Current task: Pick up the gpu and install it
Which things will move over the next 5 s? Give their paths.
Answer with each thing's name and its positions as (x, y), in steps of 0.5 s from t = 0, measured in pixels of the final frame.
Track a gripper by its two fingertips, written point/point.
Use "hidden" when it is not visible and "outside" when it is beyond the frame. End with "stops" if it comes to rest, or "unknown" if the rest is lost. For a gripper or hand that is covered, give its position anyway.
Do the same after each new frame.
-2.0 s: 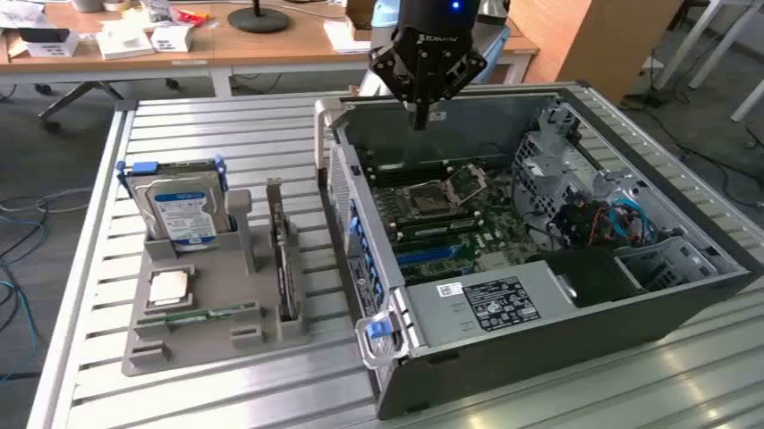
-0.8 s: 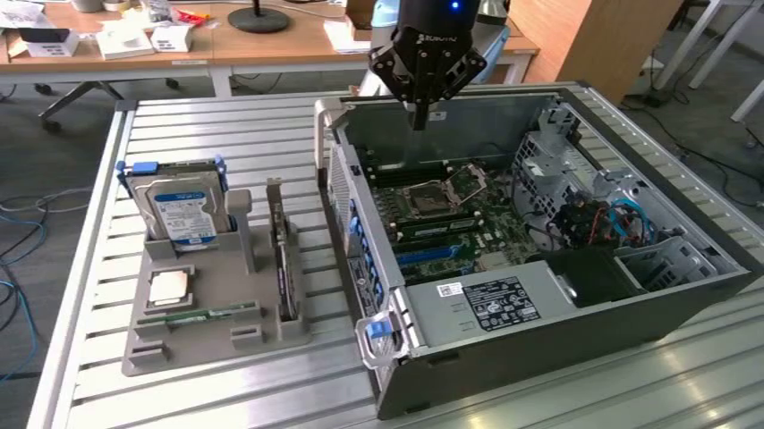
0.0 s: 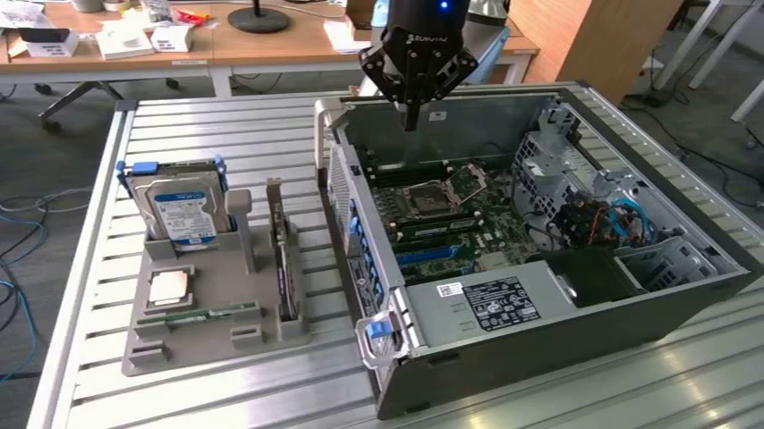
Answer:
gripper: (408, 126)/(408, 126) (403, 126)/(402, 126) (398, 127)/(398, 127) (388, 128)/(388, 128) (383, 128)/(382, 128) (377, 129)/(377, 129) (372, 129)/(372, 129) (370, 129)/(370, 130) (369, 130)/(368, 130) stops

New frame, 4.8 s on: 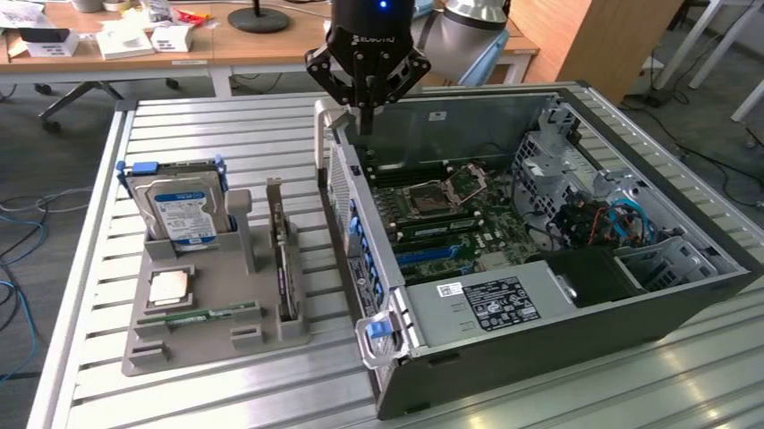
gripper: (364, 130)/(364, 130) (360, 131)/(359, 131) (352, 131)/(352, 131) (343, 132)/(342, 132) (333, 133)/(333, 133) (327, 134)/(327, 134) (323, 134)/(322, 134) (314, 135)/(314, 135) (306, 136)/(305, 136) (300, 137)/(299, 137) (293, 137)/(293, 137)

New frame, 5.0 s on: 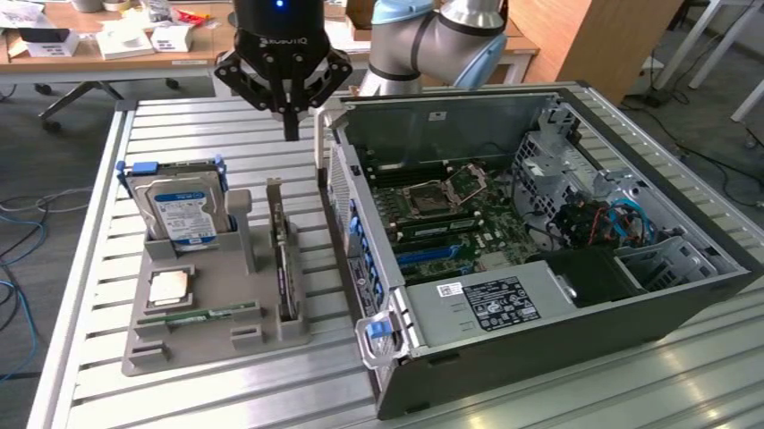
gripper: (293, 137)/(293, 137) (287, 138)/(286, 138) (287, 138)/(286, 138) (284, 138)/(284, 138) (281, 139)/(280, 139) stops

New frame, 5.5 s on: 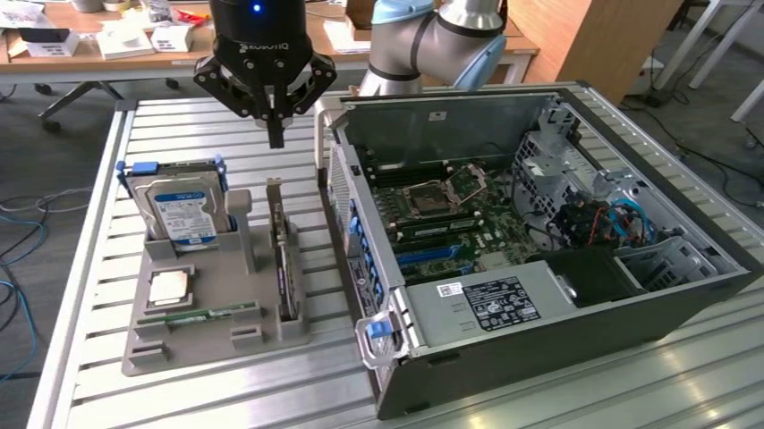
gripper: (278, 145)/(278, 145) (278, 145)/(278, 145) (278, 145)/(278, 145) (278, 148)/(278, 148) (279, 153)/(278, 153) (279, 157)/(278, 157) (273, 158)/(273, 158) (272, 162)/(272, 162) (273, 168)/(272, 168) (267, 170)/(267, 170) (266, 173)/(265, 173)

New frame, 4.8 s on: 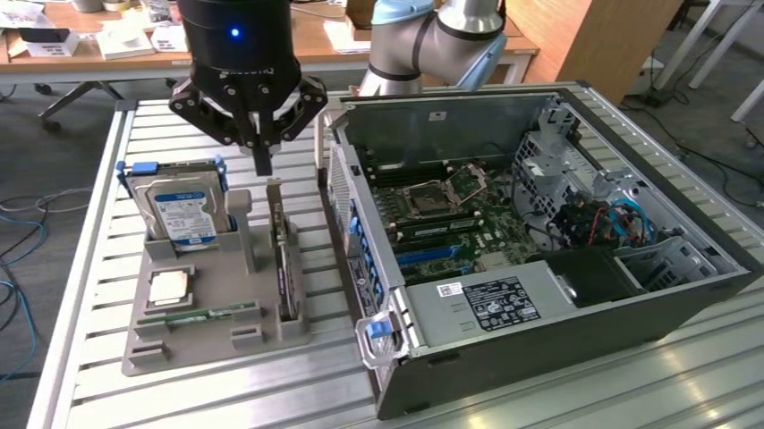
gripper: (266, 172)/(266, 172) (265, 173)/(265, 173) (263, 174)/(262, 174) (263, 174)/(262, 174) (263, 174)/(262, 174) (266, 174)/(259, 174) (275, 173)/(249, 175) (279, 172)/(246, 175) (279, 176)/(246, 178) (280, 180)/(247, 183) (280, 184)/(248, 187)

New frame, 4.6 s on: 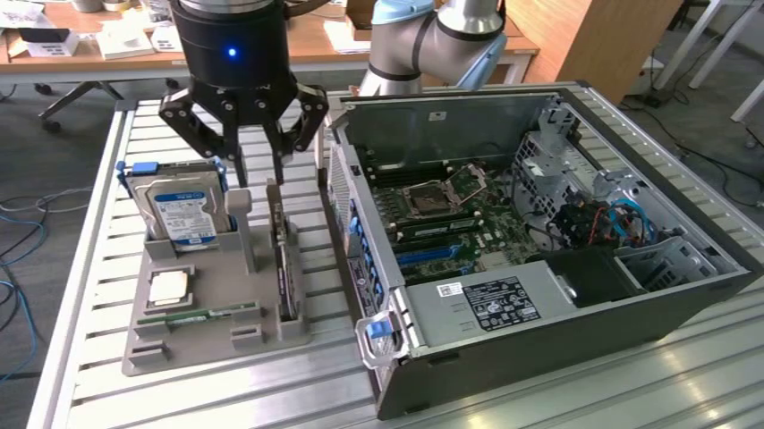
gripper: (280, 181)/(248, 184) (280, 185)/(248, 188) (281, 188)/(249, 191) (281, 192)/(250, 195) (281, 192)/(250, 195) (281, 192)/(250, 195) (281, 192)/(250, 195) (282, 196)/(251, 199) (283, 202)/(252, 205) (283, 207)/(253, 210) (283, 208)/(253, 211)

